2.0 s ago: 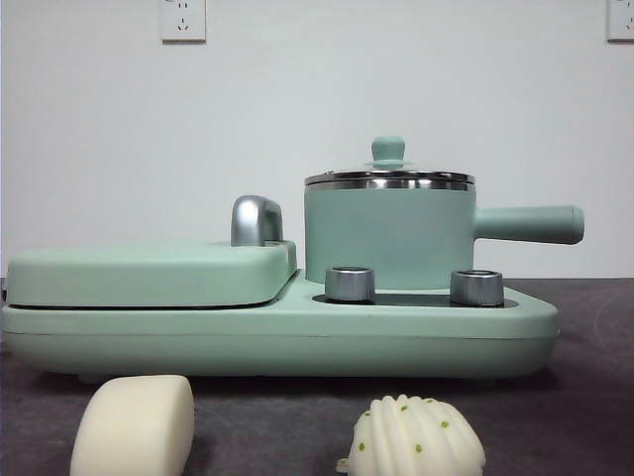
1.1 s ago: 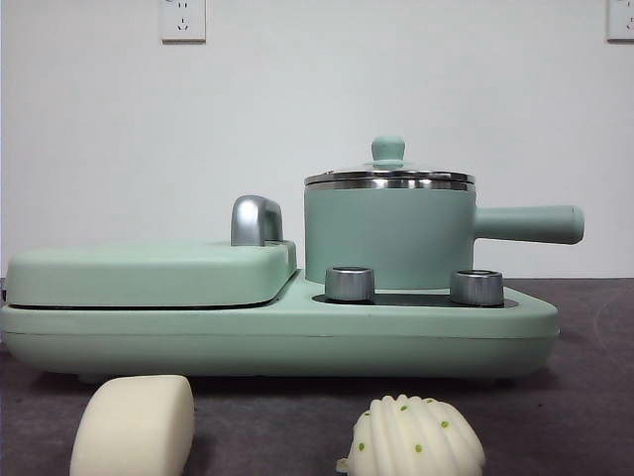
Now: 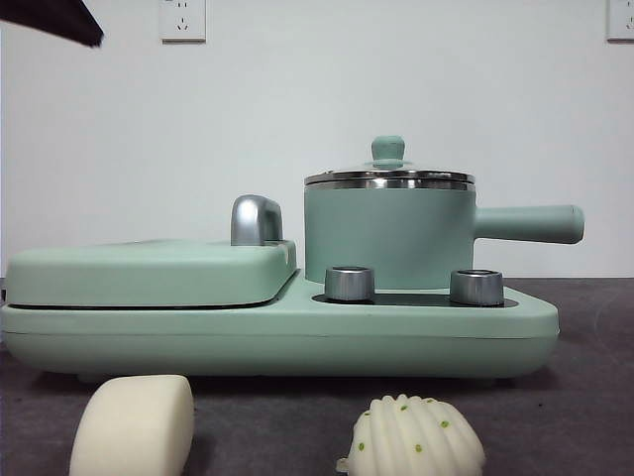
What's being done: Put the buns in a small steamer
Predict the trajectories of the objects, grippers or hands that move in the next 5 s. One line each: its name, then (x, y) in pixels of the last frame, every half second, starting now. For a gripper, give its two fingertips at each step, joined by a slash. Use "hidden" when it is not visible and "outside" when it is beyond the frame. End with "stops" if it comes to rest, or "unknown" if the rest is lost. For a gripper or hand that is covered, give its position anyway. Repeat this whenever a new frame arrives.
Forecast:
glass lid with green knob: (389, 169) (389, 169) (389, 169) (389, 169) (389, 169) (389, 169) (389, 169) (389, 168) (389, 167) (374, 147) (302, 96)
left gripper: (95, 44)/(101, 36) (119, 54)/(129, 43) (134, 44)/(160, 22) (229, 34)/(255, 13) (323, 78)/(353, 58) (381, 125)/(412, 110) (372, 154)/(413, 145) (371, 160)/(411, 155) (377, 158)/(410, 153) (361, 128)/(394, 123) (293, 70)/(322, 64)
right gripper: outside (527, 38)/(534, 47) (516, 37)/(547, 46) (509, 23)/(546, 41) (506, 18)/(545, 38) (506, 17)/(545, 38) (506, 17)/(545, 38) (506, 17)/(545, 38) (507, 19)/(546, 40) stops

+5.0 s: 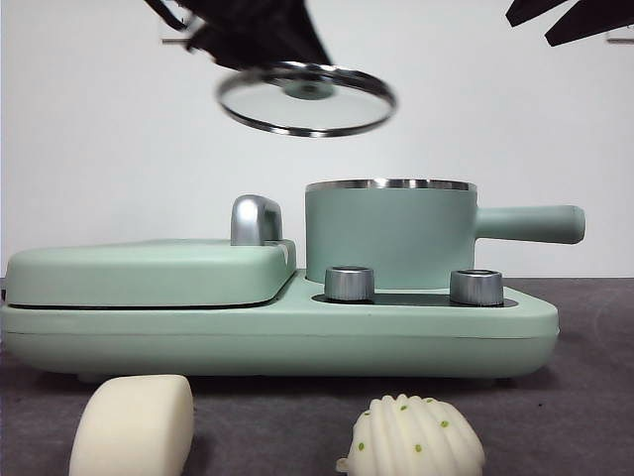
glass lid with green knob: (307, 97) (182, 68) (108, 45) (103, 46) (97, 47) (93, 49) (92, 50) (91, 50) (92, 49) stops
smooth white bun: (134, 433) (134, 433) (134, 433) (134, 433) (134, 433) (134, 433) (111, 424) (131, 332) (264, 113) (387, 49) (383, 127)
left gripper: (297, 71)/(327, 65) (181, 37)/(210, 31) (112, 10)/(137, 2) (103, 10)/(128, 3) (97, 12)/(122, 4) (94, 14)/(120, 5) (93, 15)/(119, 6) (93, 15)/(119, 6) (94, 14)/(119, 5) stops
right gripper: (510, 22)/(549, 42) (476, 15)/(489, 26) (327, 77)/(363, 103) (179, 256)/(254, 239) (102, 435)/(174, 396) (94, 474)/(164, 430) (88, 463)/(157, 415) (117, 350)/(201, 318) (250, 110)/(317, 137) (373, 40)/(429, 68) (370, 124)/(417, 137)

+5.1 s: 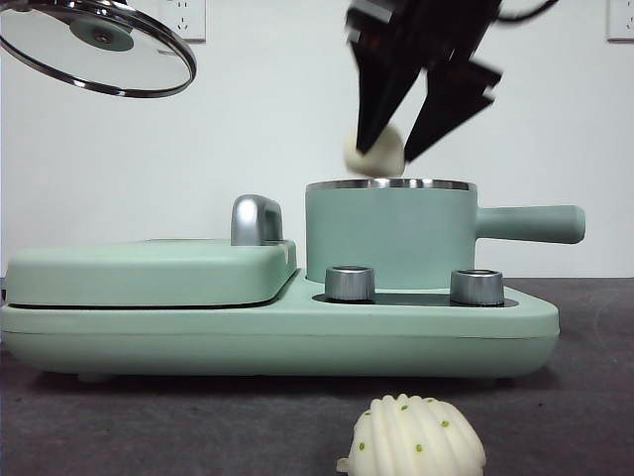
smooth white bun: (374, 152) (364, 188) hidden hidden hidden hidden hidden hidden hidden hidden hidden
ridged bun with green specks: (415, 443) (415, 443) (415, 443) (415, 443) (415, 443) (415, 443) (415, 443) (415, 443) (415, 443) (438, 392) (475, 162)
right gripper: (362, 150)/(407, 160) (353, 189)/(389, 189) (350, 216)/(396, 216) (349, 147)/(407, 155) (367, 58)/(426, 79) (404, 112)/(459, 135) (368, 165)/(418, 184) (344, 345)/(421, 298) (371, 472)/(444, 412) (411, 413)/(479, 372) (445, 159)/(522, 144)

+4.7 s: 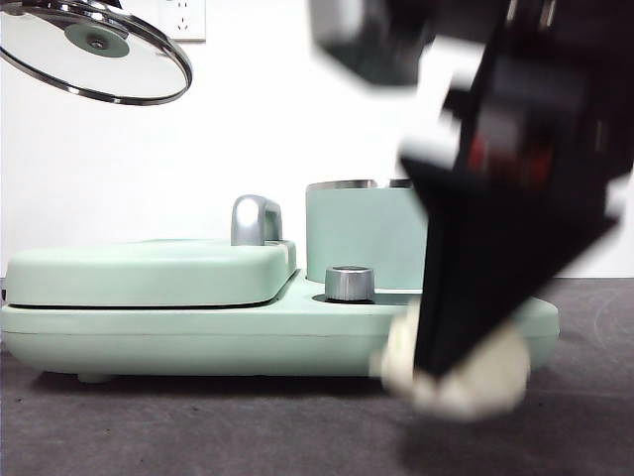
glass lid with green knob: (90, 52) (90, 52) (90, 52) (90, 52) (90, 52) (90, 52) (90, 52) (90, 52) (117, 52) (177, 55) (283, 67)
ridged bun with green specks: (454, 359) (487, 45) (440, 52) (408, 158) hidden hidden hidden hidden hidden hidden hidden
left gripper: (92, 17)/(119, 8) (92, 17)/(119, 8) (92, 17)/(119, 8) (92, 17)/(119, 8) (92, 17)/(119, 8) (92, 17)/(119, 8) (92, 17)/(119, 8) (92, 17)/(119, 8) (119, 18)/(146, 10) (177, 23)/(204, 16) (275, 38)/(303, 31)
right gripper: (428, 371)/(495, 329) (455, 33)/(536, 33) (413, 49)/(472, 47) (384, 157)/(431, 153) (377, 204)/(417, 202) (372, 111)/(420, 121) (363, 34)/(417, 55) (411, 73)/(460, 88) (523, 75)/(552, 85) (616, 40)/(627, 49) outside

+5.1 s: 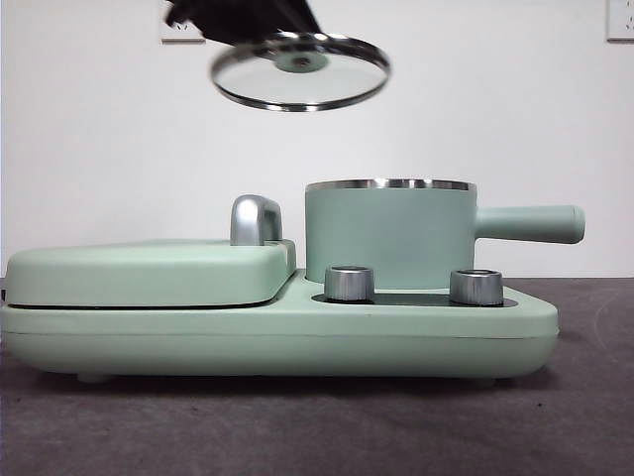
glass lid with green knob: (300, 70) (357, 117) (389, 150) (390, 163) (390, 168) stops
left gripper: (292, 43)/(320, 36) (345, 96)/(376, 89) (375, 133)/(409, 126) (378, 148)/(411, 143) (378, 157)/(412, 153) (378, 157)/(412, 154) (376, 157)/(411, 152) (315, 115)/(360, 94) (222, 87)/(275, 55) (86, 80)/(142, 49) (37, 76)/(95, 45)
right gripper: outside outside outside outside outside outside outside outside (623, 13)/(632, 50) (538, 50)/(583, 83) (484, 56)/(538, 91)

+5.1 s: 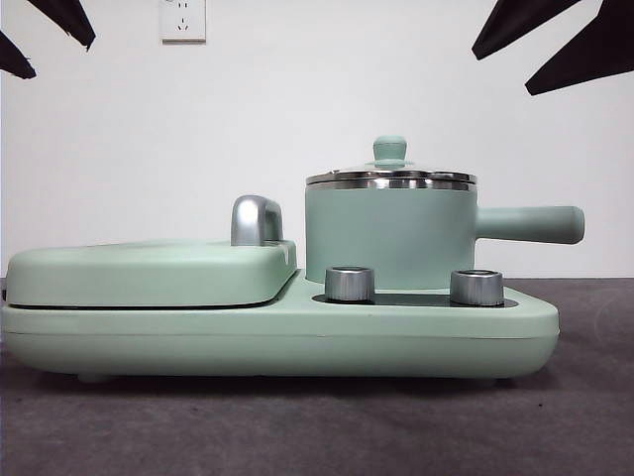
left gripper: (32, 75)/(90, 44) (53, 66)/(62, 56) (50, 69)/(58, 59) outside outside outside outside outside outside outside outside
right gripper: (477, 55)/(530, 90) (501, 62)/(509, 72) (500, 60)/(508, 70) (500, 60)/(508, 70) (500, 60)/(508, 70) (500, 60)/(508, 70) (496, 54)/(504, 63) outside outside outside outside

